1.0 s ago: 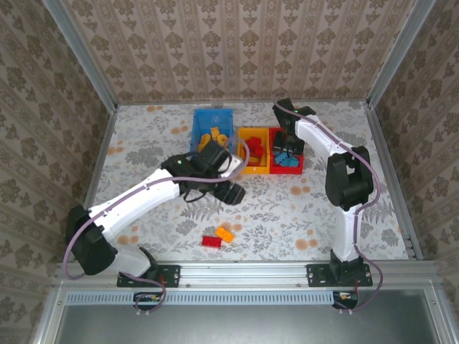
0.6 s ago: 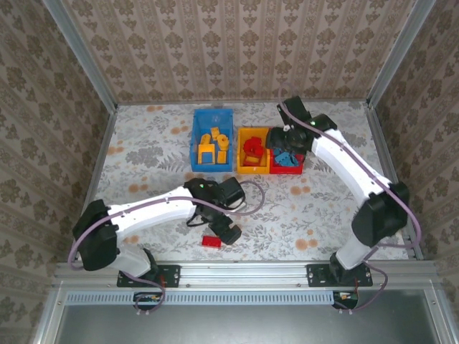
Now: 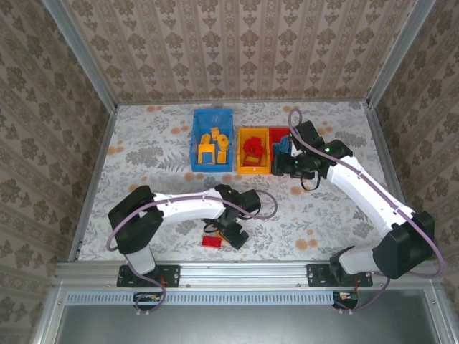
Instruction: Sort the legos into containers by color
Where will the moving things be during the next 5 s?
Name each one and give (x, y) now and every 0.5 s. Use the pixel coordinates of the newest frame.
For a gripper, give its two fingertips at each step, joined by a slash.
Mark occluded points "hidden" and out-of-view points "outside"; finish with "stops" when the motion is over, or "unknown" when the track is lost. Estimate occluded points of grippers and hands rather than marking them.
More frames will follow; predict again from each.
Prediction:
orange lego brick: (224, 234) hidden hidden hidden hidden hidden (212, 136) stops
robot's left gripper: (215, 226)/(235, 243) (218, 230)/(233, 241) (219, 215)/(234, 223) (202, 148)/(217, 150) (206, 132)/(220, 134) (204, 134)/(223, 137) (197, 125)/(207, 123) (159, 183)/(169, 179) (143, 211)/(153, 206) (160, 198)/(171, 193) (210, 160)/(221, 159)
robot's right gripper: (276, 170)/(294, 172) (275, 171)/(293, 173) (270, 170)/(286, 172) (248, 151)/(261, 154) (242, 143)/(255, 146) (243, 146)/(257, 149) (229, 194)/(242, 185) (213, 251)/(223, 229) (212, 248)/(218, 232) (230, 206)/(235, 201) (244, 150)/(251, 150)

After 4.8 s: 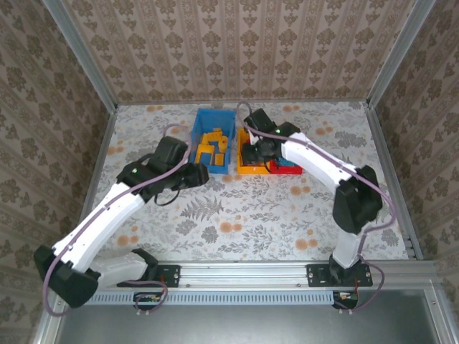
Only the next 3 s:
robot's left gripper: (193, 177)/(204, 175) (226, 150)/(239, 152) (217, 144)/(234, 145) (129, 164)/(157, 155) (130, 187)/(156, 184) (133, 171)/(158, 168) (133, 166)/(157, 163)
robot's right gripper: (246, 160)/(253, 158) (247, 148)/(255, 149) (248, 139)/(272, 143) (335, 162)/(363, 172) (322, 169)/(348, 175) (316, 160)/(341, 164) (312, 157)/(337, 160)

